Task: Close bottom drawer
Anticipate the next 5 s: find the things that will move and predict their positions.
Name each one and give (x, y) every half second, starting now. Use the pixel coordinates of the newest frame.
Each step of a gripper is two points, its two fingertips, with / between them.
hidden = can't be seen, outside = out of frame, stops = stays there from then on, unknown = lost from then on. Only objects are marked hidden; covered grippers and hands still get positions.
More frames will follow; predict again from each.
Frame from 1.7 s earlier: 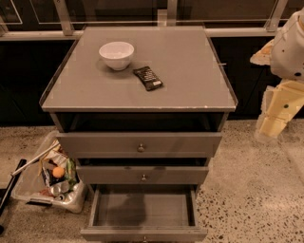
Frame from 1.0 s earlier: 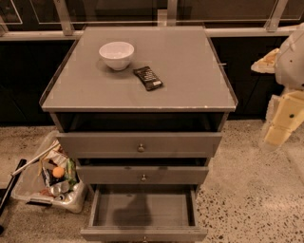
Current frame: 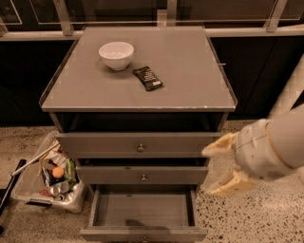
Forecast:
robot gripper with yellow fingers: (202, 152)/(208, 192) (203, 166)/(205, 180) (194, 182)/(195, 187) (184, 198)/(184, 203) (182, 206)/(182, 211) (183, 205)/(183, 210) (186, 203)/(186, 208) (189, 202)/(189, 206) (189, 205)/(189, 209) (189, 210)/(188, 214) (190, 217)/(189, 221)

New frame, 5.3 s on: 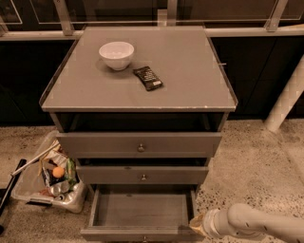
gray wooden drawer with metal knob: (144, 213) (144, 213) (144, 213) (144, 213) (144, 213) (144, 213) (144, 213) (144, 210) (144, 201) (144, 198) (144, 195)
robot gripper with yellow fingers: (190, 222)/(190, 225) (187, 229)/(186, 232) (183, 235)/(182, 239) (180, 240)/(179, 241) (175, 241)/(175, 241) (175, 241)/(174, 241) (174, 241)/(174, 241) (176, 231)/(172, 241) (179, 217)/(169, 241) (176, 214)/(169, 231) (173, 210)/(169, 219)

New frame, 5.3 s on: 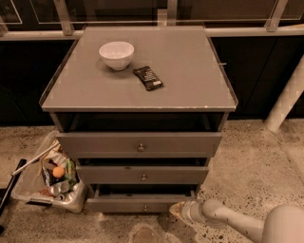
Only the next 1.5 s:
robot gripper with yellow fingers: (171, 208)/(170, 211) (170, 208)/(169, 211) (175, 201)/(168, 220) (180, 195)/(166, 229)

